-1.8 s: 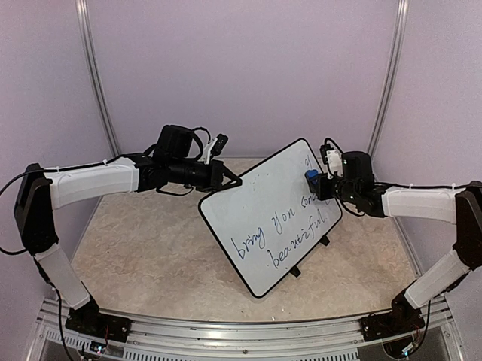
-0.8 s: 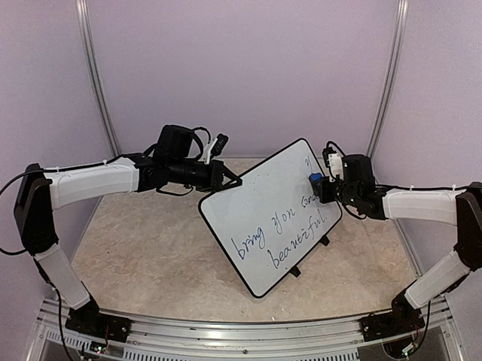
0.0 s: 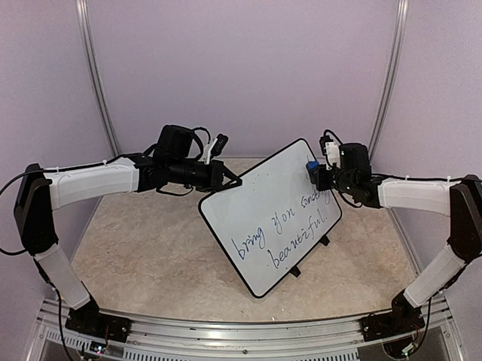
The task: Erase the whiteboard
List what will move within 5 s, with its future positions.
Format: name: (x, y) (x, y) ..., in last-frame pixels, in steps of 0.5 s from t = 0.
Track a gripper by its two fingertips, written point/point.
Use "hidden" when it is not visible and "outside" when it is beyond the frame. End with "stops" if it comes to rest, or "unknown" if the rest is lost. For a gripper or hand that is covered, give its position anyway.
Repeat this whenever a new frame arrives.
blue eraser: (313, 171) (316, 178) (312, 162) (313, 171) (312, 174) (310, 177) (310, 188) (312, 199) (313, 199) (313, 180) (289, 195)
robot's right gripper: (310, 171)/(317, 170) (315, 178)/(322, 177) (308, 158)/(315, 157) (314, 181)/(320, 181) (315, 190)/(321, 189) (307, 176)/(314, 175) (308, 189)/(315, 188) (310, 203)/(316, 202) (310, 196)/(317, 195) (309, 178)/(316, 177) (301, 195)/(307, 193)

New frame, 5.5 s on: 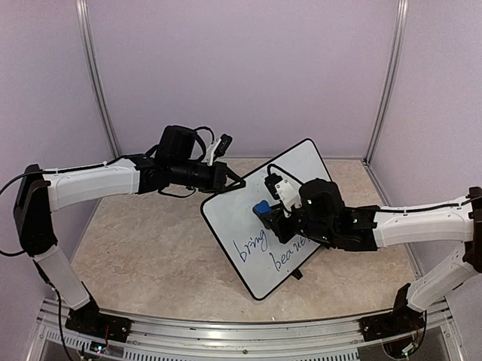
black-framed whiteboard: (275, 217) (275, 217) (275, 217) (275, 216) (275, 217) (277, 216) (280, 212) (271, 203) (263, 199) stops
blue eraser: (264, 213) (235, 220) (235, 242) (242, 246) (258, 234) (292, 214) (316, 206) (307, 208) (283, 215) (258, 220) (232, 226)
robot's left gripper: (244, 185)/(245, 184) (243, 185)/(244, 185) (242, 185)/(243, 185) (242, 185)/(243, 185) (243, 185)/(244, 185) (253, 181)/(254, 181) (264, 178)/(265, 178) (247, 166)/(249, 166) (235, 168)/(236, 168) (230, 169)/(232, 169) (230, 170)/(231, 170)
robot's right gripper: (262, 217)/(269, 212) (231, 224)/(239, 218) (232, 245)/(240, 239) (239, 249)/(247, 243) (255, 241)/(264, 235) (287, 216)/(297, 211) (315, 204)/(325, 201) (316, 205)/(326, 202) (264, 222)/(272, 215) (237, 212)/(244, 204) (229, 230)/(235, 222)

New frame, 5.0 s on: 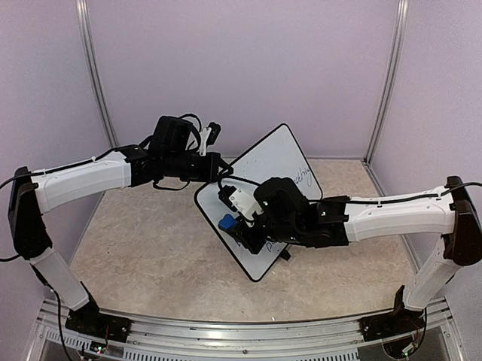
blue eraser: (230, 226) (237, 235) (243, 244) (250, 253) (253, 251) (256, 250) (258, 249) (257, 251) (256, 252) (255, 240) (250, 217)
robot's right gripper: (229, 230)/(236, 222) (232, 233)/(239, 225) (241, 246)/(247, 239) (249, 256)/(255, 249) (241, 224)/(249, 217) (246, 237)/(253, 230) (258, 253)/(265, 247) (239, 230)/(246, 223) (248, 255)/(254, 248) (257, 232)/(264, 226) (246, 219)/(253, 213)

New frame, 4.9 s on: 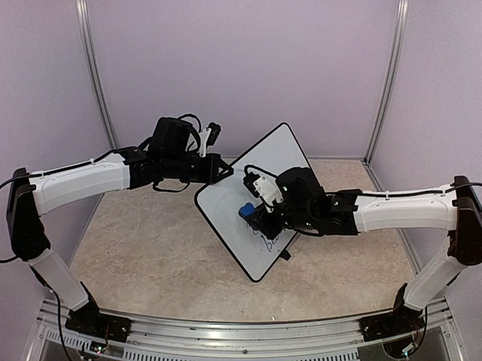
blue eraser: (249, 214) (255, 234) (257, 232) (251, 227) (257, 240) (256, 223) (257, 223) (260, 232) (260, 209) (258, 220) (262, 236)
robot's right gripper: (247, 219)/(255, 212) (251, 235)/(258, 229) (259, 243)/(266, 237) (247, 224)/(253, 218) (255, 245)/(262, 240) (253, 226)/(261, 220) (249, 230)/(256, 224) (258, 243)/(265, 237) (257, 212)/(265, 206) (256, 223)/(262, 218) (260, 239)/(267, 235)

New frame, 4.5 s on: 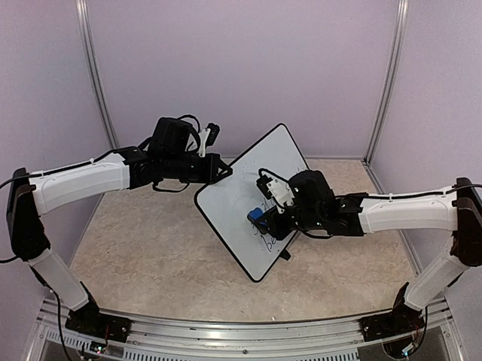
blue eraser: (258, 220) (262, 236) (266, 238) (272, 211) (272, 201) (272, 210) (277, 223) (275, 213) (273, 203) (279, 207) (286, 208)
robot's right gripper: (256, 223)/(262, 218) (260, 239)/(267, 235) (266, 250)/(272, 245) (270, 207)/(278, 202) (271, 201)/(278, 197) (268, 211)/(275, 207) (273, 225)/(280, 221) (277, 230)/(283, 226) (266, 201)/(273, 197) (280, 211)/(287, 207) (283, 214)/(290, 210)

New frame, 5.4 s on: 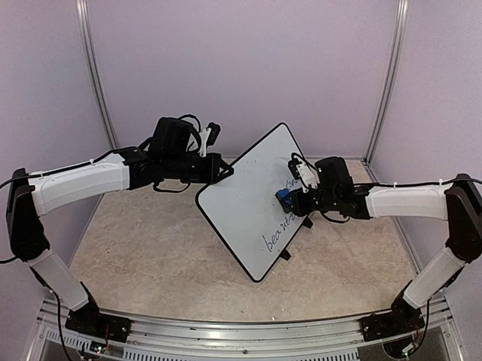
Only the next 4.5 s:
blue eraser: (285, 200) (283, 200) (281, 202) (282, 215) (282, 211) (282, 208) (288, 209) (287, 201) (286, 205) (291, 205)
robot's right gripper: (282, 201)/(290, 198) (279, 200)/(286, 198) (277, 204)/(283, 202) (279, 217)/(285, 215) (275, 207)/(281, 205) (278, 208)/(285, 206) (286, 214)/(293, 212) (285, 200)/(291, 198) (282, 205)/(288, 204) (287, 215)/(293, 213)

